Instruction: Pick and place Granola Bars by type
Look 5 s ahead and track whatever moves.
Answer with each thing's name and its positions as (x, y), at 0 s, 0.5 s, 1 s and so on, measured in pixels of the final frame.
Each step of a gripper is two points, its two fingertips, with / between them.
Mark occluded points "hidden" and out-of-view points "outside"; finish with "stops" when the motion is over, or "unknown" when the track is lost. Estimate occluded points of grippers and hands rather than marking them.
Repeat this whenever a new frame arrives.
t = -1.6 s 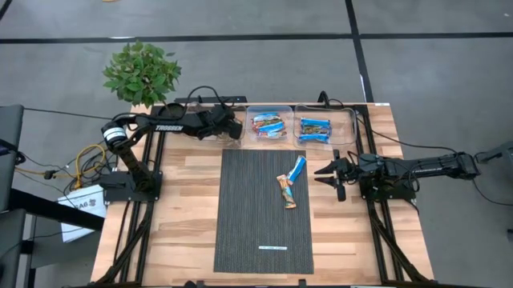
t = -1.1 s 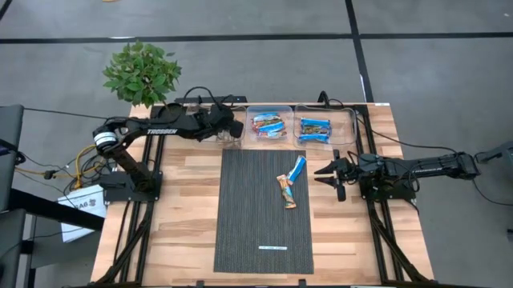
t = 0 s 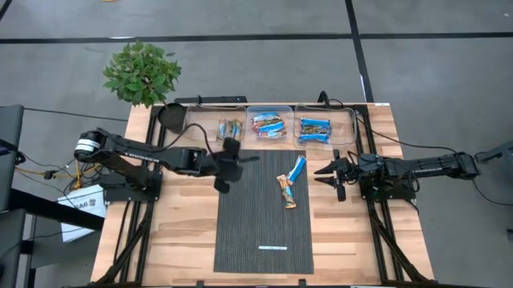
robot's left gripper: (246, 160)/(244, 166) (246, 172)/(242, 177) (266, 184)/(261, 187) (283, 192)/(277, 194) (294, 199)/(288, 201) (291, 195)/(285, 196) (291, 193)/(285, 194) (287, 193)/(286, 194) (286, 193)/(286, 193) (281, 194)/(281, 194) (264, 184)/(263, 184)

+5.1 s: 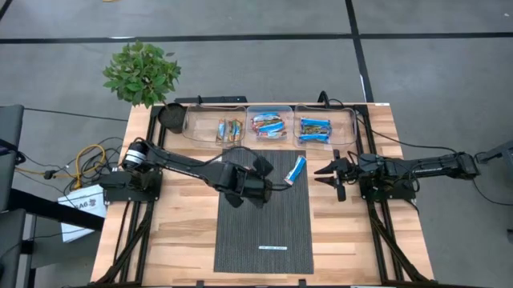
robot's left gripper: (259, 180)/(259, 180) (236, 151)/(236, 152) (218, 128)/(218, 128) (211, 115)/(211, 115) (210, 113)/(210, 113) (208, 111)/(208, 111) (209, 115)/(209, 115) (211, 123)/(211, 123) (212, 127)/(213, 127) (210, 127)/(215, 128) (219, 123)/(224, 126)

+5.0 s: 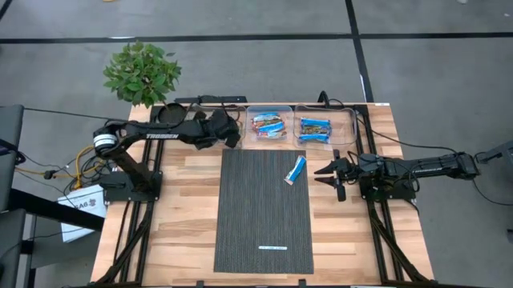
robot's left gripper: (219, 123)/(224, 126) (250, 143)/(251, 149) (259, 164)/(256, 169) (277, 169)/(273, 171) (292, 180)/(287, 180) (295, 176)/(290, 176) (295, 177)/(290, 177) (290, 179)/(285, 180) (287, 181)/(287, 181) (291, 178)/(291, 178) (300, 175)/(300, 175)

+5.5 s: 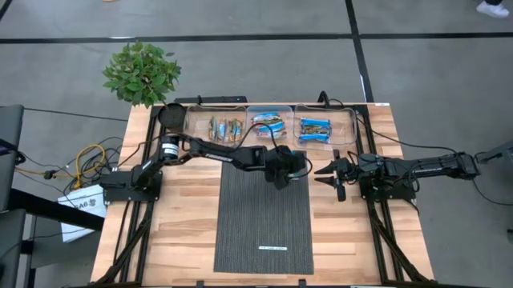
robot's left gripper: (300, 170)/(299, 171) (297, 173)/(294, 174) (280, 188)/(278, 191) (252, 190)/(251, 194) (237, 181)/(237, 185) (232, 174)/(233, 177) (229, 165)/(230, 168) stops
robot's right gripper: (314, 179)/(314, 174) (314, 179)/(314, 174) (314, 179)/(314, 174) (314, 179)/(314, 174) (314, 179)/(314, 174) (314, 179)/(314, 174) (314, 179)/(314, 175) (314, 171)/(314, 170) (303, 165)/(306, 162) (294, 161)/(302, 156) (289, 166)/(297, 160)

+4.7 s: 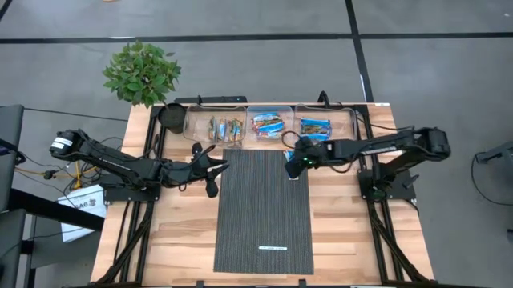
blue granola bar: (291, 165) (291, 165) (292, 166) (290, 166) (284, 163) (267, 154) (253, 141) (242, 127) (238, 129) stops
robot's left gripper: (228, 161)/(229, 165) (228, 162)/(229, 165) (228, 162)/(229, 165) (228, 162)/(229, 165) (228, 161)/(229, 165) (225, 149)/(227, 151) (228, 133)/(232, 138) (227, 125)/(232, 131) (234, 124)/(238, 132) (237, 122)/(241, 130) (238, 124)/(240, 128)
robot's right gripper: (290, 162)/(298, 157) (290, 167)/(298, 161) (289, 169)/(297, 164) (288, 168)/(292, 165) (283, 166)/(284, 164) (266, 159)/(267, 157) (253, 142)/(254, 140) (242, 132)/(243, 130) (236, 138)/(237, 135) stops

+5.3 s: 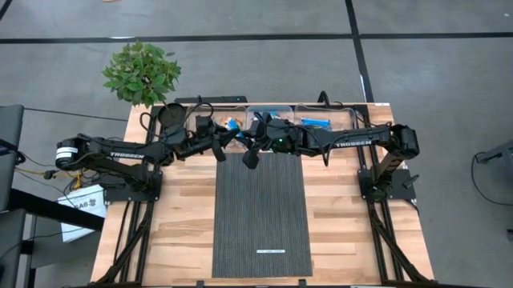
blue granola bar: (236, 130) (236, 130) (230, 124) (215, 111) hidden hidden hidden hidden hidden hidden hidden
robot's left gripper: (238, 126)/(239, 128) (238, 126)/(239, 127) (232, 119)/(233, 121) (219, 108)/(221, 109) (217, 108)/(218, 108) (225, 119)/(226, 119) (225, 123)/(226, 123) (223, 122)/(229, 124) (223, 121)/(229, 125) (234, 122)/(239, 128) (234, 126)/(239, 133)
robot's right gripper: (236, 138)/(237, 135) (237, 138)/(239, 131) (250, 143)/(255, 131) (260, 154)/(264, 143) (262, 156)/(266, 144) (262, 156)/(266, 144) (262, 156)/(266, 144) (262, 156)/(266, 144) (256, 154)/(261, 143) (260, 181)/(260, 168) (291, 195)/(288, 182)

